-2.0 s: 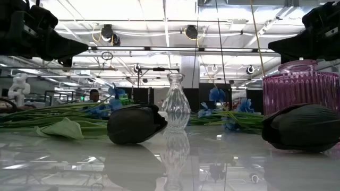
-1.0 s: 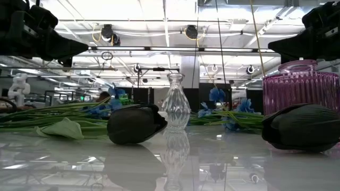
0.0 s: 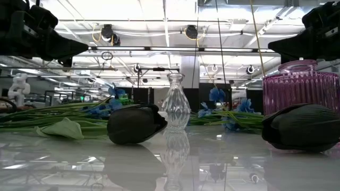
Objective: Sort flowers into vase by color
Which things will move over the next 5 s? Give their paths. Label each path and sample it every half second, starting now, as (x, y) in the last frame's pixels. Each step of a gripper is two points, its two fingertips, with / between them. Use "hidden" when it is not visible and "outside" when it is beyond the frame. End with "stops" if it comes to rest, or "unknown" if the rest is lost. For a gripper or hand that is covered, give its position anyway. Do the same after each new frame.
robot's left gripper: (86, 48)/(86, 48) (86, 48)/(86, 48) (86, 48)/(86, 48) (86, 48)/(86, 48) (86, 48)/(86, 48) (86, 48)/(86, 48) (86, 48)/(86, 48) (89, 47)/(89, 47) (90, 47)/(90, 47) (89, 45)/(89, 45) outside
robot's right gripper: (268, 47)/(268, 47) (268, 47)/(268, 47) (268, 47)/(268, 47) (268, 47)/(268, 47) (268, 47)/(268, 47) (268, 47)/(268, 47) (269, 38)/(269, 38) outside outside (218, 22)/(218, 22) (220, 44)/(220, 44)

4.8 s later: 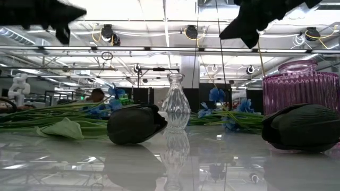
white flower with green stem: (226, 120) (226, 120) (226, 120) (226, 120) (226, 120) (226, 120) (226, 120) (226, 120) (225, 106) (222, 80) (209, 30)
robot's left gripper: (85, 6)/(85, 5) (114, 2)/(114, 1) (131, 31)/(131, 31) (136, 33)/(136, 32) (134, 24)/(134, 24) (130, 13)/(130, 12) (129, 11)/(129, 11) (129, 11)/(129, 11) (131, 10)/(131, 10) (131, 11)/(131, 10) (136, 4)/(136, 4)
robot's right gripper: (219, 38)/(219, 38) (226, 56)/(226, 56) (249, 76)/(249, 76) (280, 86)/(280, 86) (279, 88)/(279, 88) (257, 107)/(258, 107) (232, 115)/(236, 115) (230, 125)/(235, 124) (232, 122)/(232, 122) (227, 83)/(227, 83) (202, 23)/(202, 23)

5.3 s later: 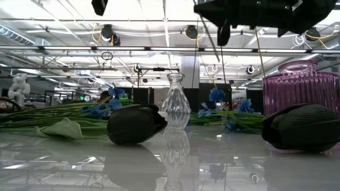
white flower with green stem: (200, 15) (190, 28) (188, 25) (188, 25) (188, 27) (189, 28) (189, 28) (190, 28) (190, 27) (165, 6) (150, 11)
robot's left gripper: outside (152, 5)/outside outside (169, 1)/outside (172, 6)/outside (174, 9)/outside (180, 10)/outside (181, 4)/outside outside outside outside
robot's right gripper: (193, 11)/(193, 11) (184, 22)/(184, 23) (177, 15)/(177, 15) (177, 13)/(177, 14) (177, 14)/(177, 14) (177, 14)/(177, 15) (177, 14)/(177, 15) (177, 15)/(177, 15) (177, 14)/(177, 16) (186, 10)/(186, 21) (199, 3)/(198, 16)

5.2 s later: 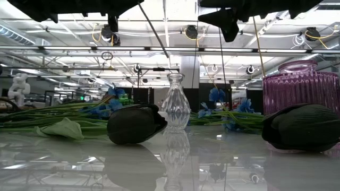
white flower with green stem: (143, 13) (134, 19) (124, 19) (116, 26) (112, 29) (108, 31) (106, 33) (108, 37) (110, 40) (110, 41) (111, 44)
robot's left gripper: outside (130, 2)/(129, 1) (120, 1)/(120, 0) (115, 19)/(115, 18) (110, 27)/(110, 26) (109, 27)/(109, 27) (109, 29)/(109, 28) (112, 33)/(112, 33) (113, 37)/(113, 37) (114, 34)/(114, 34) (114, 40)/(115, 39)
robot's right gripper: (200, 7)/(198, 19) (203, 20)/(201, 31) (204, 32)/(204, 42) (204, 47)/(204, 53) (203, 50)/(205, 57) (196, 32)/(198, 41) (198, 40)/(200, 48) (202, 48)/(204, 55) (200, 43)/(202, 51) (198, 39)/(200, 46) (197, 36)/(199, 43)

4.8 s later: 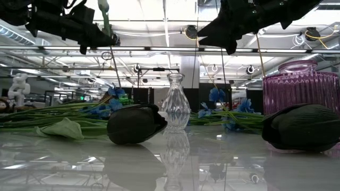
white flower with green stem: (110, 42) (113, 49) (115, 68) (118, 79) stops
robot's left gripper: (114, 41)/(114, 41) (117, 48)/(117, 47) (115, 62)/(117, 59) (112, 69)/(114, 65) (103, 80)/(106, 76) (97, 75)/(98, 69) (90, 75)/(90, 69) (95, 66)/(93, 59) stops
robot's right gripper: (197, 36)/(199, 43) (197, 36)/(199, 43) (197, 36)/(199, 43) (197, 36)/(199, 43) (198, 43)/(201, 48) (201, 51)/(204, 55) (205, 64)/(209, 68) (207, 87)/(212, 90) (218, 111)/(226, 112) (217, 116)/(224, 116) (220, 117)/(220, 117)

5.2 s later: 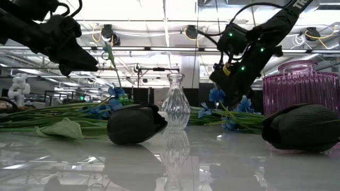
white flower with green stem: (217, 113) (199, 51) (177, 2) (148, 3) (133, 4) (130, 3) (129, 5) (129, 8) (130, 18) (132, 30) (133, 34)
robot's left gripper: (97, 68)/(97, 63) (104, 51)/(104, 46) (106, 32)/(104, 24) (107, 30)/(105, 22) (113, 32)/(110, 17) (124, 29)/(121, 17) (130, 36)/(129, 27) (131, 37)/(130, 34) (130, 48)/(130, 48) (125, 60)/(125, 60) (123, 66)/(123, 65)
robot's right gripper: (218, 112)/(218, 112) (213, 80)/(213, 80) (178, 3)/(178, 3) outside/(142, 0) (134, 1)/(134, 1) outside outside (128, 0)/(129, 0) (125, 17)/(126, 22) (128, 19)/(129, 28) (132, 22)/(132, 25)

